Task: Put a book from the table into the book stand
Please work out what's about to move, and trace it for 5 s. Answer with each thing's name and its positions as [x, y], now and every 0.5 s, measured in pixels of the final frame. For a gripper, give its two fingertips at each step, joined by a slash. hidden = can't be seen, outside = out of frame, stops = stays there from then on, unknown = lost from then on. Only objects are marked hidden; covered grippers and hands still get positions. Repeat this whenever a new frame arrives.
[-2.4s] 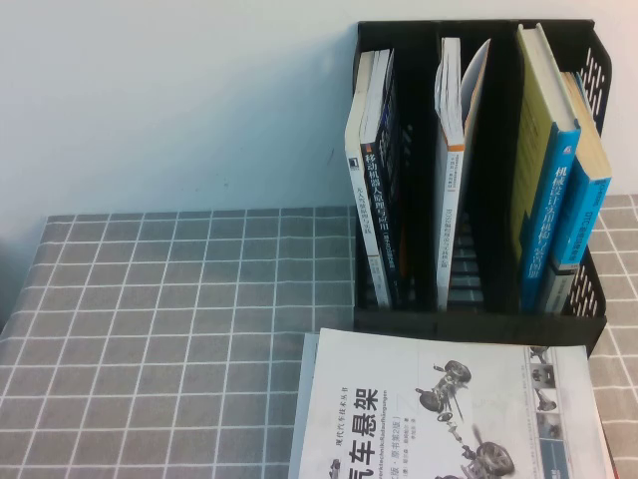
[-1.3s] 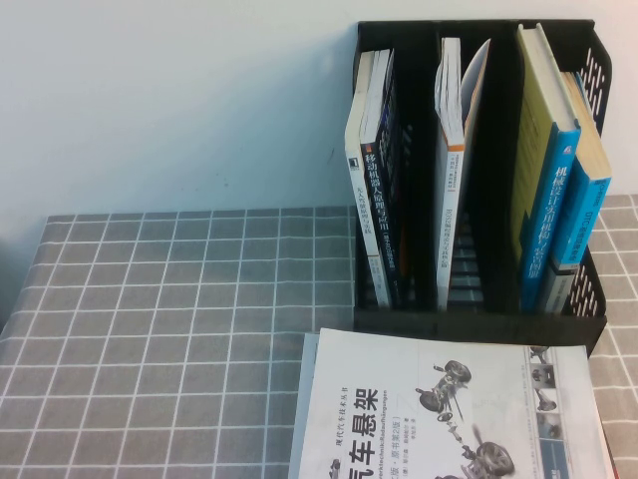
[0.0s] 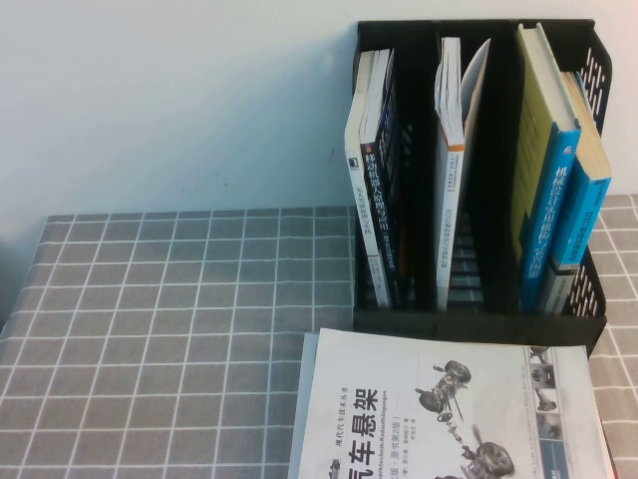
white car suspension book: [452, 429] [452, 429] [452, 429] [452, 429] [452, 429] [448, 428] [436, 428] [419, 427] [401, 426] stops
robot's left gripper: outside outside [107, 352]/[107, 352] [205, 319]/[205, 319] [225, 297]/[225, 297] [226, 289]/[226, 289] [223, 288]/[223, 288] [244, 308]/[252, 302] [219, 336]/[249, 307] [204, 390]/[228, 357] [233, 408]/[248, 374]
robot's right gripper: outside outside outside [627, 391]/[627, 391] [604, 415]/[604, 415] [604, 416]/[604, 416] [567, 417]/[567, 417] [537, 405]/[537, 405] [505, 375]/[505, 374] [548, 419]/[549, 419] [566, 430]/[566, 430]

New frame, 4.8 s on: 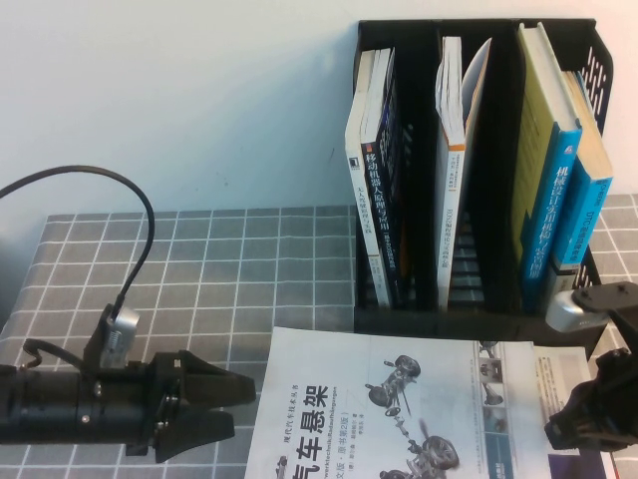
white car suspension book: [398, 426] [398, 426] [398, 426] [394, 426] [378, 424] [362, 422] [352, 421] [352, 421] [352, 421] [339, 413] [326, 406]
robot's left gripper: [231, 407]/[247, 373] [232, 399]/[247, 364] [234, 400]/[247, 362] [234, 400]/[247, 362] [240, 407]/[257, 371] [254, 407]/[262, 367] [254, 414]/[263, 374] [251, 422]/[263, 384] [229, 414]/[238, 384] [250, 419]/[255, 403] [230, 390]/[233, 382]
robot's right gripper: [553, 424]/[553, 424] [568, 425]/[569, 425] [540, 398]/[540, 398] [551, 421]/[551, 421] [530, 413]/[530, 412] [521, 408]/[521, 408] [495, 401]/[495, 401] [495, 401]/[495, 401] [495, 401]/[495, 401] [496, 400]/[496, 400] [499, 373]/[499, 373]

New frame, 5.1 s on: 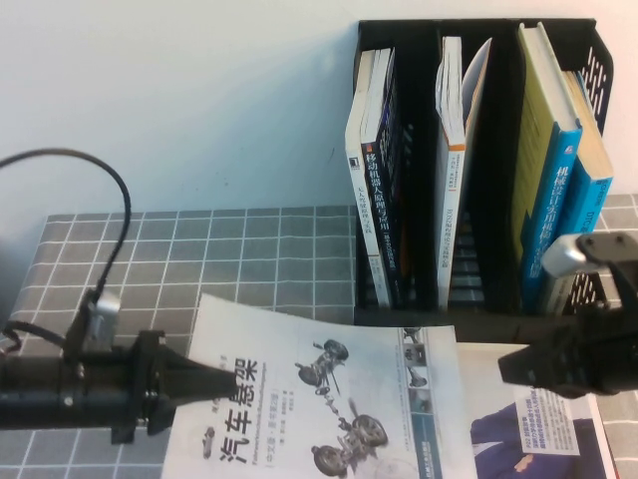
white car suspension book: [323, 404] [319, 288] [394, 197] [419, 169] [394, 161] [395, 154] [409, 123] [422, 91] [438, 106] [453, 137] [466, 162]
robot's left gripper: [225, 376]/[229, 368] [206, 244]/[211, 237] [333, 83]/[344, 75] [338, 62]/[350, 56] [322, 71]/[334, 66] [314, 71]/[327, 65] outside outside [389, 25]/[403, 21] [419, 76]/[433, 73] [453, 84]/[472, 82]
robot's right gripper: [504, 359]/[504, 359] [530, 275]/[530, 275] outside outside outside outside outside outside outside outside outside

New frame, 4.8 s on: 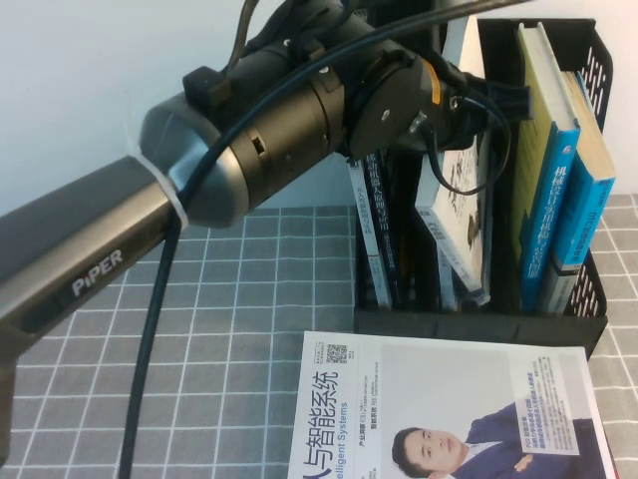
white car suspension book: [459, 160] [477, 165] stops
robot's left gripper: [435, 97]/[448, 95] [445, 43]/[510, 42] outside [175, 15]/[176, 15] [230, 178]/[231, 179] [236, 188]/[236, 188] [181, 201]/[181, 201] outside outside outside outside

